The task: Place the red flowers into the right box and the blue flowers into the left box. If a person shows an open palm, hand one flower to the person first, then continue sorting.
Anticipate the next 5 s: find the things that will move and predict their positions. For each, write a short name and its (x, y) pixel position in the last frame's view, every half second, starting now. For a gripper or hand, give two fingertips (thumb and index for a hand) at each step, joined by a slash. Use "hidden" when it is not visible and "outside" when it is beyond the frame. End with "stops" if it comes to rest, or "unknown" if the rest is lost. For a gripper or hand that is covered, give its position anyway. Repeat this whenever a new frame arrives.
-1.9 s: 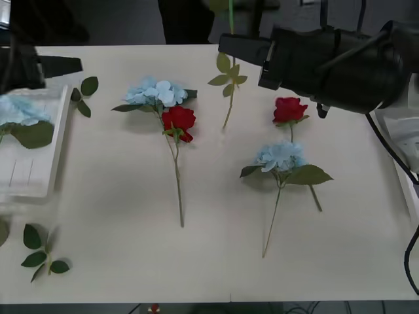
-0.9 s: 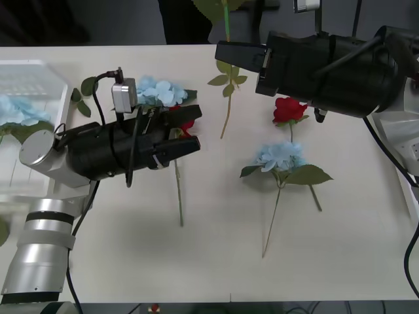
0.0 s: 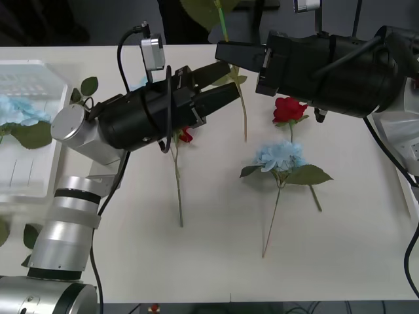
blue hydrangea with stem: (224, 34) (224, 34) (224, 33) (224, 32) (182, 30) (110, 27) hidden hidden hidden hidden (14, 116)
robot's left gripper: (236, 86)/(228, 64) (237, 113)/(235, 86) (274, 107)/(264, 90) (269, 99)/(269, 99) (268, 97)/(268, 97) (185, 99)/(185, 99) (43, 111)/(43, 111) outside outside outside outside
robot's right gripper: (216, 45)/(216, 45) (216, 45)/(216, 45) (216, 45)/(216, 45) (216, 45)/(216, 45) (212, 48)/(220, 43) (210, 49)/(221, 42) (244, 66)/(254, 56) (299, 109)/(318, 105) (307, 109)/(338, 110) (307, 122)/(342, 122) (296, 136)/(330, 133)

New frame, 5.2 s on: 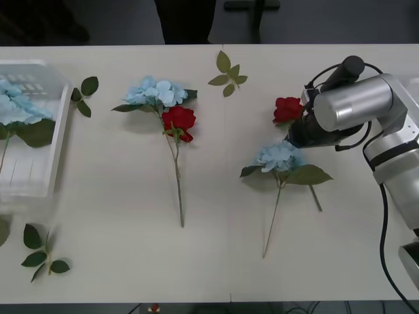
red rose with stem: (296, 143) (296, 143) (296, 143) (299, 140) (303, 138) (306, 136) hidden hidden hidden hidden hidden
robot's left gripper: outside (38, 75)/outside (128, 95)/(94, 102) (158, 112)/(123, 113) (165, 122)/(133, 123) (168, 120)/(137, 120) (155, 118)/(150, 118) (146, 119)/(146, 119) (141, 112)/(126, 113) (166, 122)/(134, 121) (170, 118)/(139, 117)
robot's right gripper: (288, 141)/(321, 138) (276, 148)/(308, 144) (278, 149)/(310, 145) (282, 146)/(306, 142) (294, 144)/(294, 144) (310, 125)/(310, 125) (375, 85)/(375, 85) outside outside outside (410, 120)/outside

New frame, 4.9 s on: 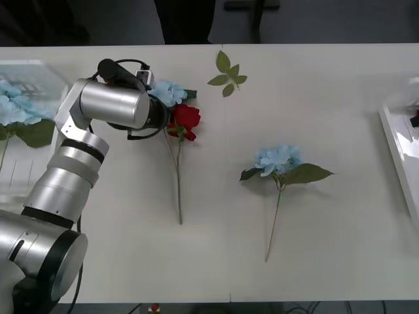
blue hydrangea with stem: (158, 113) (155, 113) (151, 113) (133, 94) (34, 56) (3, 102) (5, 111) stops
blue hydrangea with stem: (282, 184) (282, 184) (282, 184) (282, 184) (282, 184) (277, 184) (261, 181) (263, 145) (267, 77) (268, 33) (263, 25)
human hand: outside outside outside outside outside outside (287, 24)/(269, 62) (262, 64)/(241, 96) (255, 66)/(239, 98) (252, 67)/(239, 100) (256, 66)/(242, 101)
robot's left gripper: (170, 117)/(139, 116) (162, 121)/(143, 121) (151, 123)/(151, 123) (129, 106)/(128, 106) (24, 81)/(23, 81) outside outside outside stops
robot's right gripper: (417, 122)/outside (364, 151)/(394, 142) (294, 192)/(326, 180) (269, 216)/(302, 204) (254, 217)/(287, 206) (260, 216)/(279, 210) (270, 213)/(270, 213) (269, 176)/(269, 176) (284, 97)/(285, 97) (249, 42)/(250, 42) (247, 33)/(247, 33)

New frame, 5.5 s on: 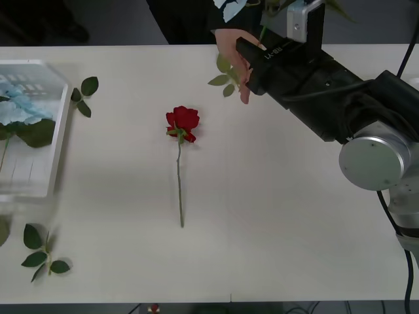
blue hydrangea with stem: (259, 16) (257, 23) hidden (180, 20) hidden hidden hidden hidden hidden hidden hidden
red rose with stem: (181, 151) (181, 151) (181, 151) (181, 151) (181, 151) (181, 151) (181, 151) (181, 151) (177, 147) (154, 127) (131, 107)
human hand: (261, 65)/(245, 102) (257, 67)/(245, 103) (228, 39)/(230, 62) outside outside outside outside outside outside outside outside
robot's left gripper: outside outside outside outside outside (20, 69)/outside (142, 76)/(107, 83) (207, 111)/(173, 112) (198, 140)/(166, 141) (184, 145)/(171, 145) (165, 138)/(165, 138)
robot's right gripper: (239, 38)/(255, 29) (226, 46)/(267, 22) (239, 58)/(277, 35) (287, 81)/(322, 46) (353, 108)/(378, 60) (393, 134)/(404, 90) (404, 142)/(407, 103) (398, 146)/(400, 108) stops

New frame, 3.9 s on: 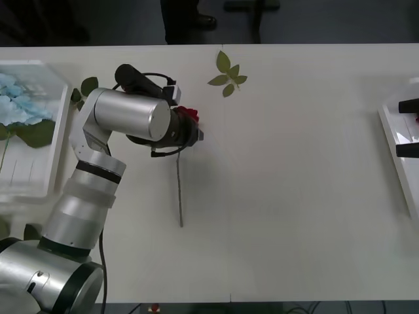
red rose with stem: (181, 151) (159, 131) (136, 111) (113, 92) (101, 57) (195, 32) (239, 27) (256, 27) (258, 28) (259, 30) (261, 31)
robot's left gripper: (201, 136)/(168, 137) (187, 145)/(169, 145) (169, 142)/(169, 142) (112, 84)/(111, 84) (85, 54)/(85, 54) outside outside outside outside outside outside
robot's right gripper: (398, 146)/(400, 108) (398, 146)/(400, 108) (398, 146)/(400, 108) (398, 146)/(400, 108) (383, 150)/(386, 113) (357, 151)/(361, 112) (301, 135)/(312, 119) (265, 102)/(282, 89) (251, 97)/(261, 90) (256, 95)/(256, 94) (257, 92)/(258, 92)

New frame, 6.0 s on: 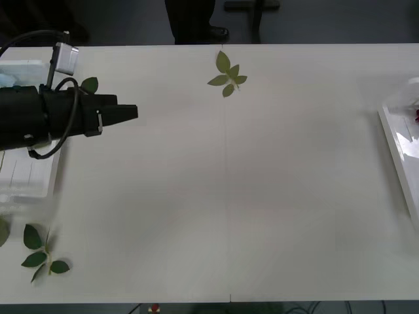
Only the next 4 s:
robot's left gripper: (134, 110)/(117, 100) (118, 129)/(103, 112) (89, 120)/(76, 106) (132, 125)/(116, 112) (132, 146)/(115, 128) (151, 148)/(134, 131) (150, 149)/(135, 119) (148, 148)/(137, 110) (149, 148)/(139, 111)
robot's right gripper: outside outside outside outside outside (383, 143)/(391, 103) (374, 148)/(380, 108) stops

